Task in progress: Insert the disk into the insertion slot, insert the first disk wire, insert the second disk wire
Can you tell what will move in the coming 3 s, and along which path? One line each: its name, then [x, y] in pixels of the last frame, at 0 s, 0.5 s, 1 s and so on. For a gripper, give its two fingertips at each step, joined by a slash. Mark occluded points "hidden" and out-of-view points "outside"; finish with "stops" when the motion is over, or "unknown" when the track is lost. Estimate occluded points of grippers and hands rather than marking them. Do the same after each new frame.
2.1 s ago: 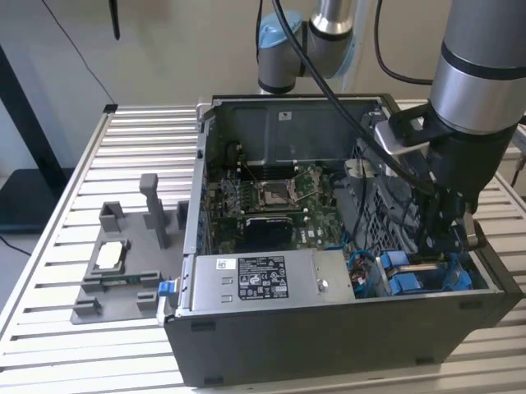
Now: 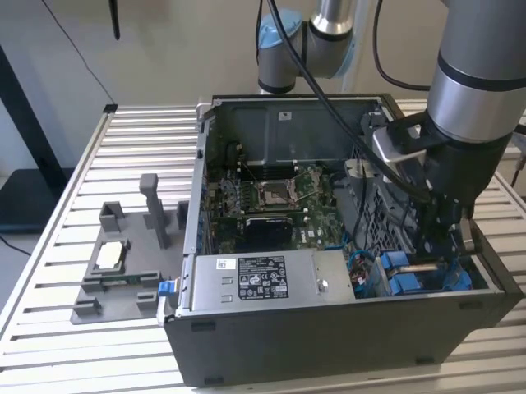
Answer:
robot gripper: [422, 259]/[419, 250] [425, 253]/[420, 243] [427, 247]/[421, 235] [429, 241]/[422, 227] [432, 236]/[424, 221] [435, 232]/[426, 216] [437, 230]/[428, 213]

